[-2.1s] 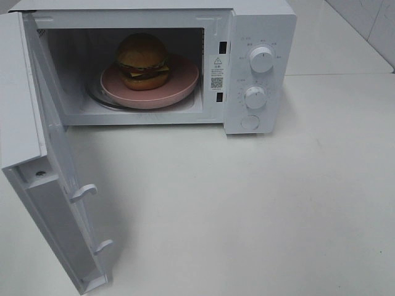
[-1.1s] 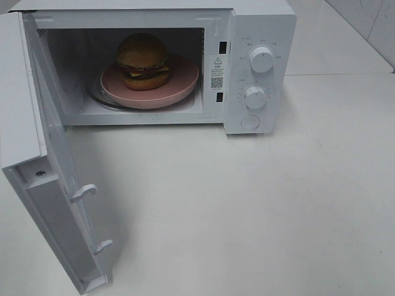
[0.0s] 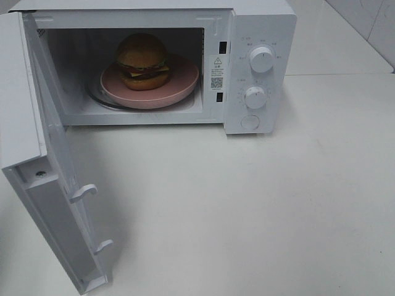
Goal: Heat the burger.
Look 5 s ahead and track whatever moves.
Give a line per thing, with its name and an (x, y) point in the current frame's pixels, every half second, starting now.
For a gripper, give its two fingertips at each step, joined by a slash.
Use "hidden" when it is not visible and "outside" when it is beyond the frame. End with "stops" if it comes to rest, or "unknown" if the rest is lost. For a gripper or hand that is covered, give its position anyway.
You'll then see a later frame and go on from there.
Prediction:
white microwave door: (45, 147) (45, 147) (45, 147) (51, 144) (81, 131) (109, 113) (125, 89) (127, 77) (127, 75) stops
left gripper: outside outside outside outside outside (84, 85)/(87, 91) (127, 65)/(131, 70) (159, 53)/(165, 55) (188, 51)/(194, 54) (196, 52)/(202, 55) (212, 62)/(218, 66)

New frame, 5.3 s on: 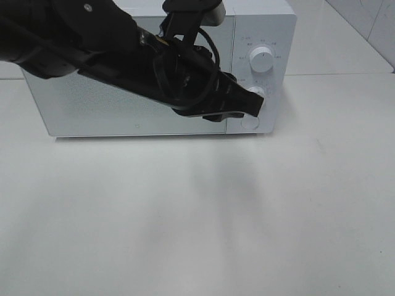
left gripper: (230, 76)/(235, 82) (171, 109)/(140, 116) (93, 108)/(48, 115) (2, 69)/(0, 77) outside outside outside outside outside outside outside

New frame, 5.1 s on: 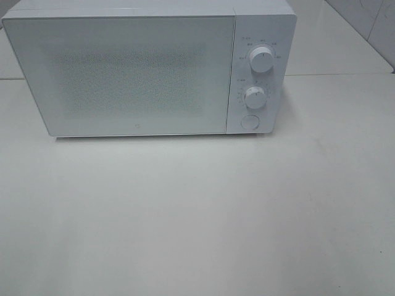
right gripper: outside outside outside (356, 69)/(385, 68) (315, 91)/(349, 90) (275, 113)/(312, 113) (260, 109)/(296, 109) (249, 100)/(283, 100) (238, 93)/(272, 93) (236, 94)/(271, 93) (235, 95)/(270, 94)

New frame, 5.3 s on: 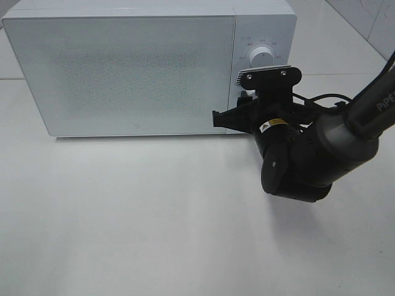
right gripper: (243, 95)/(265, 95) (246, 92)/(263, 100) (249, 89)/(260, 105) (255, 87)/(253, 108) (256, 87)/(252, 108) (256, 87)/(252, 108) (253, 86)/(248, 114) (251, 83)/(249, 119) (230, 107)/(234, 84) (254, 128)/(258, 96) (307, 150)/(300, 101)

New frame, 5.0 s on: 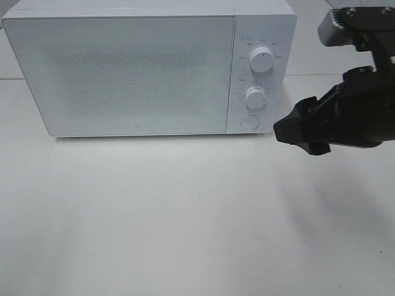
right gripper: (310, 152)/(302, 102) (355, 156)/(380, 138) outside outside outside outside outside outside (375, 58)/(394, 58) (345, 61)/(383, 67) (311, 89)/(353, 97)

